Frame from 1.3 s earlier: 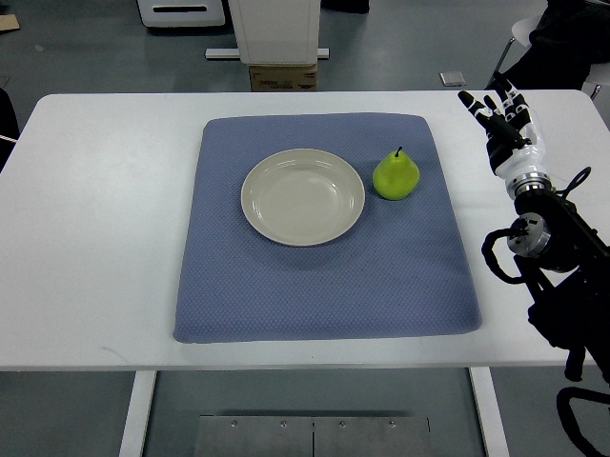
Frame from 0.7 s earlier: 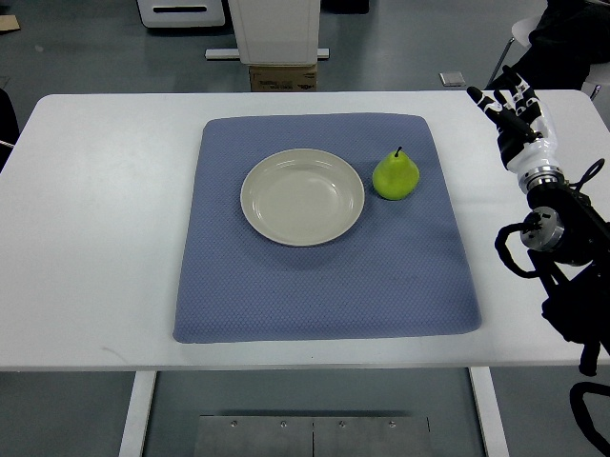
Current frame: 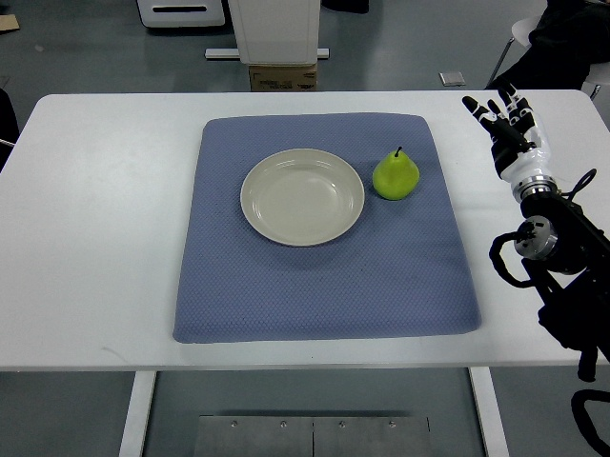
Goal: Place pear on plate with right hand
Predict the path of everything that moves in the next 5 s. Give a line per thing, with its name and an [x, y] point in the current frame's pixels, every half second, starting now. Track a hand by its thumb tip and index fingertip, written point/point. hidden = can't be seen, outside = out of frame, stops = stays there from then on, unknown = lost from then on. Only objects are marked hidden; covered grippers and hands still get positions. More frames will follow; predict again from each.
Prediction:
green pear: [396, 176] [396, 176] [396, 176] [396, 176] [396, 176] [396, 176] [396, 176] [396, 176] [396, 176] [383, 156] [366, 131]
black and white robot hand: [464, 99]/[498, 78] [447, 94]/[480, 64] [408, 115]/[434, 73] [384, 135]/[405, 84] [383, 153]/[401, 99] [379, 169]/[395, 113] [374, 183]/[391, 127] [377, 192]/[392, 135] [378, 196]/[390, 143] [366, 176]/[377, 125] [351, 148]/[361, 99]

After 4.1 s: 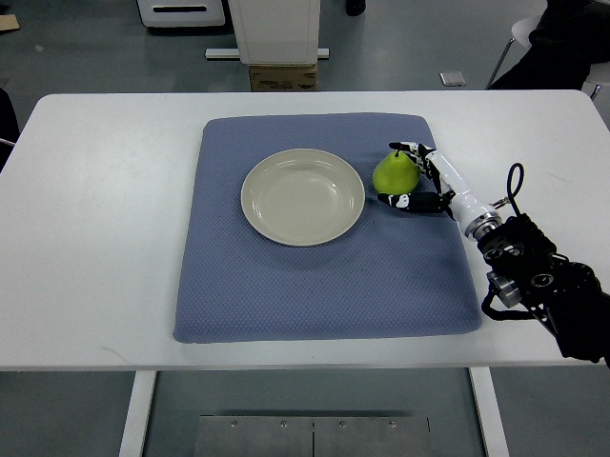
green pear: [396, 176] [379, 151] [363, 126] [344, 112] [317, 139] [308, 162] [311, 182] [314, 192] [316, 199] stops
black and white robot hand: [378, 197]/[390, 145] [363, 170]/[373, 119] [348, 142]/[357, 93] [330, 127]/[338, 79] [305, 155]/[307, 108] [297, 178]/[297, 131] [300, 197]/[299, 151] [302, 208]/[300, 159] [310, 217]/[307, 157] [337, 201]/[333, 140] [369, 176]/[373, 118]

